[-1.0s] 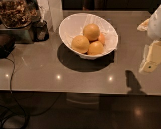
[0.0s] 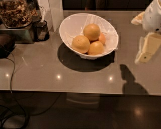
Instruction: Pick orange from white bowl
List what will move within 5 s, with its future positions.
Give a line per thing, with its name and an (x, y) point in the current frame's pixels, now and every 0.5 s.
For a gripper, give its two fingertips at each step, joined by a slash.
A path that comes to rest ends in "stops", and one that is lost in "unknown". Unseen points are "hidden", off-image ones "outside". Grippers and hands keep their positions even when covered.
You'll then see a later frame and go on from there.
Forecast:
robot gripper: (138, 62)/(133, 22) (127, 48)/(117, 14) (115, 39)/(104, 8) (105, 36)/(94, 7) (100, 39)/(90, 12) (96, 41)/(87, 16) (95, 40)/(87, 17) (93, 39)/(87, 23) (93, 39)/(88, 24) (93, 39)/(88, 25) (93, 38)/(88, 23)

